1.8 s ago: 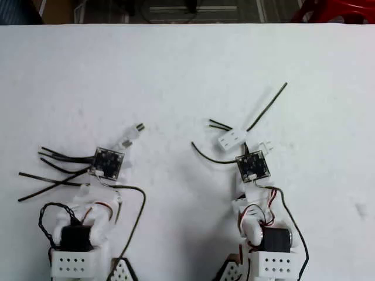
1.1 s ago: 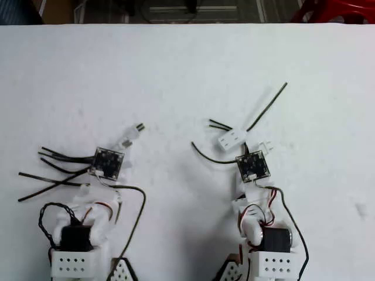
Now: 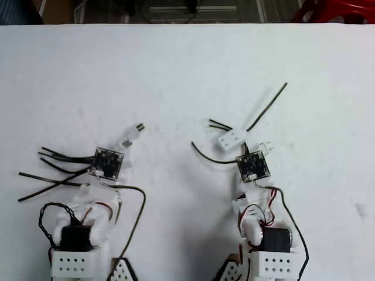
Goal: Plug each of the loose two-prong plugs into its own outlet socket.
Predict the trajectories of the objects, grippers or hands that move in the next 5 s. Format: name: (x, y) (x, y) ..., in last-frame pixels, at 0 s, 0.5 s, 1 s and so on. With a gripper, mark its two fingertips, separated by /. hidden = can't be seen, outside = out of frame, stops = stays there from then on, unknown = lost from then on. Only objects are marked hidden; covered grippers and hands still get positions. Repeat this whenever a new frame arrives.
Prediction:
white two-prong plug with black cord: (117, 147) (117, 147) (117, 147) (117, 147) (117, 147) (117, 147) (117, 147) hidden hidden hidden (107, 134)
white outlet socket with black cord: (115, 162) (115, 162) (115, 162) (115, 162) (115, 162) (115, 162) (115, 162) (114, 161) (114, 157) (131, 159) (155, 179)
left gripper: (109, 165)/(114, 167) (109, 165)/(114, 167) (76, 157)/(94, 158) (39, 154)/(62, 158) (38, 158)/(61, 161) (68, 153)/(91, 163) (100, 148)/(119, 164) (104, 151)/(118, 164) (106, 150)/(115, 162) (125, 153)/(135, 165) (149, 176)/(159, 190)

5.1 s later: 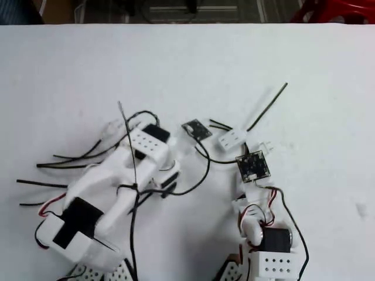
white outlet socket with black cord: (159, 184) (149, 173) (140, 165) (148, 169) (149, 168) (165, 176) (172, 180) (177, 184) (176, 184) stops
left gripper: (154, 181)/(163, 196) (139, 162)/(155, 173) (118, 140)/(133, 147) (134, 151)/(151, 162) (135, 162)/(149, 173) (158, 172)/(174, 187) (169, 177)/(186, 193) (178, 186)/(195, 204) (174, 181)/(189, 197) (167, 175)/(181, 190) (168, 180)/(182, 196)

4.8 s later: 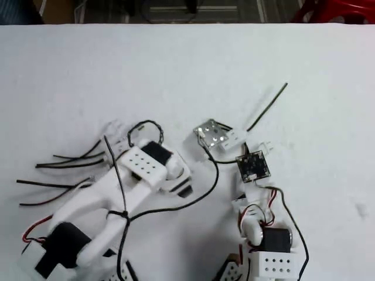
white outlet socket with black cord: (173, 181) (177, 183) (182, 185) (185, 187) (187, 189) (182, 185) (169, 155) (166, 149) stops
left gripper: (168, 179)/(182, 196) (167, 181)/(181, 197) (166, 182)/(180, 198) (168, 185)/(181, 201) (174, 191)/(185, 208) (176, 185)/(186, 196) (167, 155)/(176, 163) (146, 140)/(158, 147) (123, 129)/(137, 135) (100, 118)/(117, 123) (98, 127)/(111, 133)

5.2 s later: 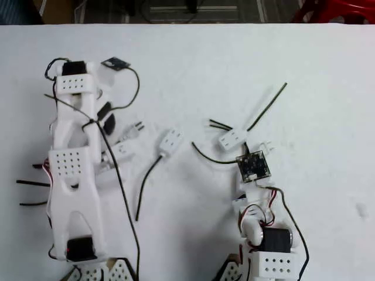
white two-prong plug with black cord: (107, 134) (104, 129) (108, 138) hidden hidden hidden (151, 132) (153, 127) (157, 125) (163, 129) (170, 132)
left gripper: (98, 129)/(108, 135) (98, 126)/(104, 130) (104, 133)/(111, 138) (118, 148)/(125, 153) (134, 156)/(143, 162) (141, 137)/(157, 141) (141, 129)/(163, 130) (143, 124)/(168, 124) (147, 122)/(173, 122) (153, 126)/(179, 126) (160, 131)/(185, 130)
right gripper: (248, 165)/(253, 164) (248, 165)/(253, 164) (248, 165)/(253, 164) (248, 165)/(253, 164) (248, 165)/(253, 164) (248, 165)/(253, 164) (248, 165)/(253, 164) (248, 165)/(253, 164) (251, 160)/(256, 159) (258, 147)/(263, 146) (264, 134)/(270, 133)

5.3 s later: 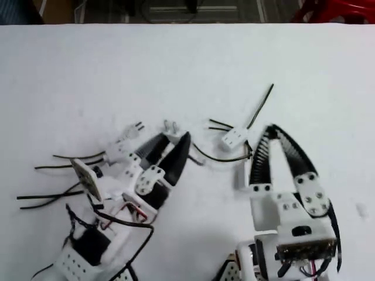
white two-prong plug with black cord: (173, 135) (184, 140) hidden hidden (186, 139) (169, 145) (144, 154) hidden (90, 157) hidden hidden
left gripper: (163, 133)/(189, 132) (175, 139)/(202, 139) (177, 141)/(204, 140) (182, 143)/(205, 142) (181, 143)/(200, 140) (163, 150)/(179, 148) (135, 158)/(147, 159) (96, 159)/(106, 163) (86, 159)/(98, 161) (83, 152)/(97, 153) (77, 151)/(97, 156)
right gripper: (268, 126)/(274, 125) (178, 121)/(182, 117) (149, 123)/(153, 119) (176, 105)/(181, 101) (206, 74)/(212, 71) (250, 92)/(255, 90) (288, 125)/(293, 124) (270, 153)/(276, 153) (259, 169)/(265, 169) (258, 173)/(264, 173) (258, 173)/(264, 173)

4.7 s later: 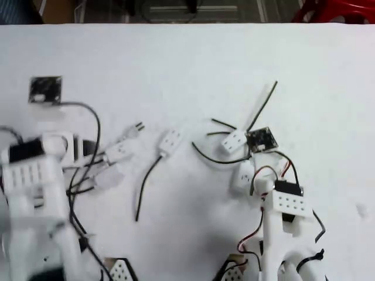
white two-prong plug with black cord: hidden hidden hidden hidden hidden hidden hidden hidden (163, 148) (167, 144) (171, 140)
white two-prong plug with black cord: (128, 134) (128, 134) (128, 134) (128, 134) (124, 127) stops
white outlet socket with black cord: (115, 154) (115, 154) (115, 154) (113, 154) (108, 145) stops
left gripper: (82, 146)/(97, 149) (74, 153)/(97, 160) (79, 158)/(96, 163) (83, 160)/(92, 164) (78, 147)/(84, 148) (69, 135)/(76, 136) (97, 134)/(105, 136) (135, 135)/(144, 140) (165, 136)/(176, 142) (166, 134)/(178, 140) (167, 133)/(179, 139)

